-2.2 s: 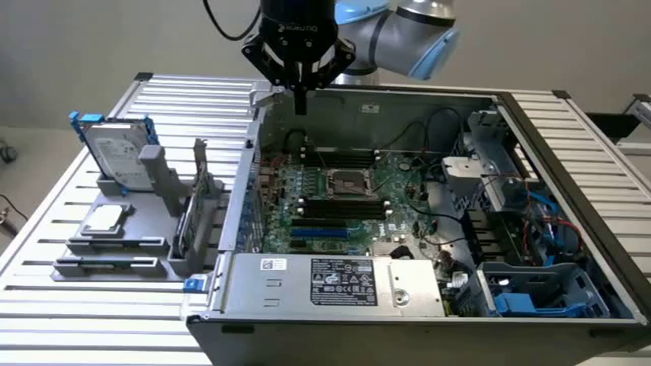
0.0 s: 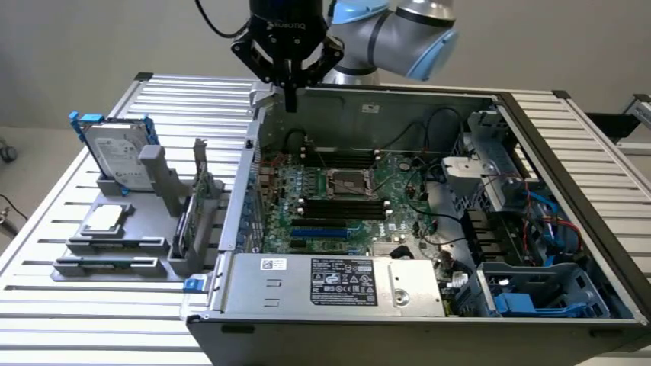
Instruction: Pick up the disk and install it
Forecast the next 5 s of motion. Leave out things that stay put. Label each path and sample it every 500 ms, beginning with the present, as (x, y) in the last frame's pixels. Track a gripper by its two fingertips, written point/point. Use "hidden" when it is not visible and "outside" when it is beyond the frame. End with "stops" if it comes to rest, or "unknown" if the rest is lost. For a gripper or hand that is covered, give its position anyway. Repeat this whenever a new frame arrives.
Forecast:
gripper: (294, 114)/(294, 113) (281, 110)/(280, 110) (266, 108)/(265, 108) (251, 106)/(250, 106) (235, 103)/(234, 103) (220, 99)/(219, 99) (207, 95)/(207, 95) (194, 91)/(193, 91) (181, 88)/(180, 88) (169, 87)/(169, 87) (157, 85)/(157, 85)

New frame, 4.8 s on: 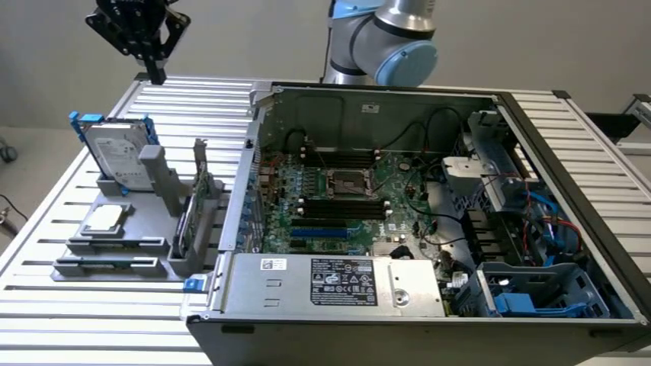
gripper: (162, 86)/(162, 86) (150, 85)/(150, 85) (140, 84)/(139, 84) (130, 85)/(129, 85) (121, 86)/(121, 86) (113, 87)/(112, 87) (105, 87)/(105, 87) (97, 88)/(97, 88) stops

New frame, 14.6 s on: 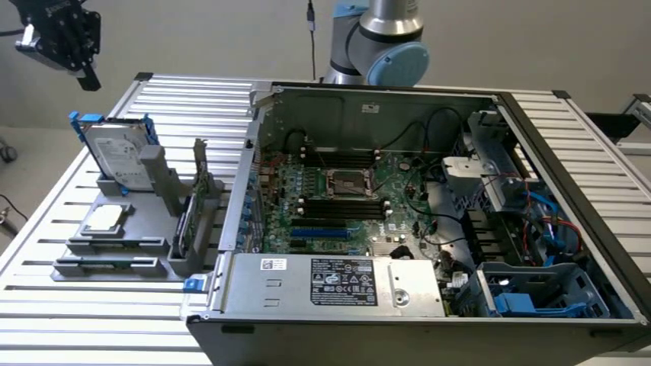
gripper: (95, 92)/(95, 93) (94, 93)/(94, 93) (93, 94)/(93, 94) (89, 95)/(88, 96) (87, 97)/(87, 97) (86, 98)/(85, 98) (87, 96)/(81, 104) (89, 94)/(76, 108) (92, 96)/(76, 114) (94, 101)/(79, 120) (96, 107)/(82, 125)

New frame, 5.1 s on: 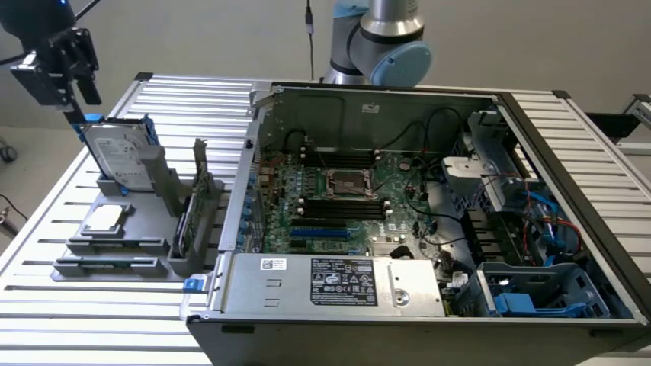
gripper: (96, 108)/(83, 126) (99, 113)/(86, 132) (101, 118)/(89, 137) (103, 121)/(92, 140) (105, 123)/(95, 143) (107, 124)/(97, 145) stops

